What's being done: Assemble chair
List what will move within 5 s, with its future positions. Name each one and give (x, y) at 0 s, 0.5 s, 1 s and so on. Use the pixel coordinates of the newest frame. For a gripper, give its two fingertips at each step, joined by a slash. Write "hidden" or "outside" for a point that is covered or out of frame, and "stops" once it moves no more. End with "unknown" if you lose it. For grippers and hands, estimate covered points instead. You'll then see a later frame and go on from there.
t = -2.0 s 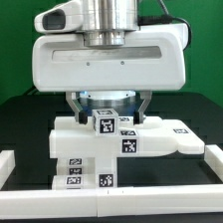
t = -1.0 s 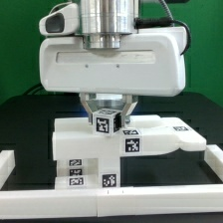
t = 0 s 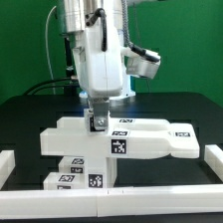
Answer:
white cube nut: (96, 122) (86, 122) (92, 122) (90, 123) stops
gripper: (97, 125)/(100, 128) (91, 126)/(84, 130) (98, 127)/(87, 131) (105, 126)/(80, 134) (122, 91)/(99, 95) (124, 93)/(102, 98) (150, 74)/(134, 76) (163, 72)/(151, 76) (186, 67)/(180, 71) (185, 75)/(193, 80) (179, 82)/(200, 85)

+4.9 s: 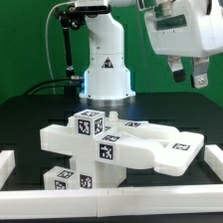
white cube nut: hidden hidden hidden hidden hidden hidden hidden hidden (172, 120) (160, 103) (148, 87)
gripper: (180, 81)/(199, 85) (172, 98)/(201, 101) (167, 102)/(201, 102) (162, 120)/(195, 119) (151, 129)/(183, 129) (158, 137)/(189, 137) (167, 137)/(181, 138) (167, 138)/(181, 138) (164, 113)/(178, 112) (153, 93)/(168, 91) (139, 86)/(155, 84)

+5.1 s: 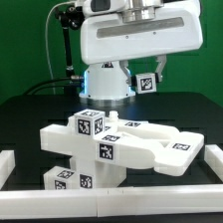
white cube nut: (146, 83) (144, 79) (115, 95) (109, 91) (112, 99) (113, 105) (112, 108) (112, 109) stops
gripper: (135, 85)/(151, 82) (130, 81)/(146, 80) (104, 97)/(122, 95) (97, 93)/(115, 92) (102, 102)/(120, 101) (102, 106)/(120, 105) (101, 110)/(119, 109) (100, 110)/(119, 109) (90, 111)/(129, 109) (89, 111)/(130, 109) (82, 110)/(124, 109)

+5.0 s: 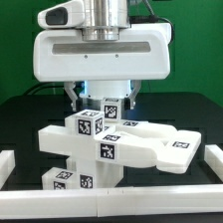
white chair assembly: (109, 151) (106, 151) (104, 151) (103, 151) (103, 151) (103, 151) (103, 151) (103, 151) (105, 152) (106, 153) (107, 153)
white cube nut: (90, 124) (89, 124) (88, 125) (87, 125) (87, 125) (87, 125) (87, 125) (86, 124) (83, 123) (81, 122) (80, 122)
white cube nut: (111, 110) (107, 110) (102, 109) (103, 109) (105, 110) (105, 110) (105, 110) (105, 110) (107, 111) (109, 111) (113, 111)
gripper: (82, 110)/(124, 109) (94, 110)/(112, 109) (95, 110)/(112, 110) (99, 109)/(111, 110) (94, 109)/(118, 111) (88, 108)/(125, 107) (85, 112)/(126, 109) (95, 111)/(113, 110) (97, 111)/(115, 111) (102, 110)/(115, 112) (105, 110)/(117, 112)

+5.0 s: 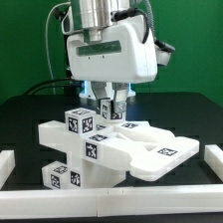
white cube nut: (80, 122) (80, 122) (80, 122) (79, 122) (78, 122) (77, 122) (77, 122) (77, 122) (77, 122) (77, 122) (75, 122)
gripper: (105, 110)/(117, 112) (96, 111)/(132, 112) (91, 112)/(132, 110) (103, 112)/(120, 111) (105, 111)/(117, 112) (108, 111)/(114, 113) (99, 111)/(126, 113) (93, 112)/(131, 111) (95, 115)/(129, 113) (103, 114)/(121, 114) (105, 114)/(118, 115)

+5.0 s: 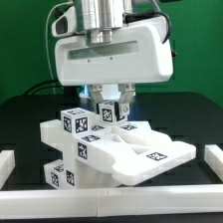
white chair assembly: (105, 153) (104, 153) (104, 153) (104, 153) (104, 153) (111, 160) (111, 161) (109, 157) (107, 154) stops
white cube nut: (112, 113) (113, 113) (113, 114) (113, 114) (113, 114) (123, 116) (124, 117) (121, 115) (117, 114) stops
gripper: (105, 114)/(118, 115) (107, 114)/(115, 114) (98, 115)/(130, 115) (93, 115)/(133, 114) (99, 116)/(140, 113) (114, 116)/(125, 115) (121, 115)/(121, 115) (121, 113)/(130, 113) (101, 112)/(141, 111) (98, 112)/(140, 109) (102, 120)/(143, 117)

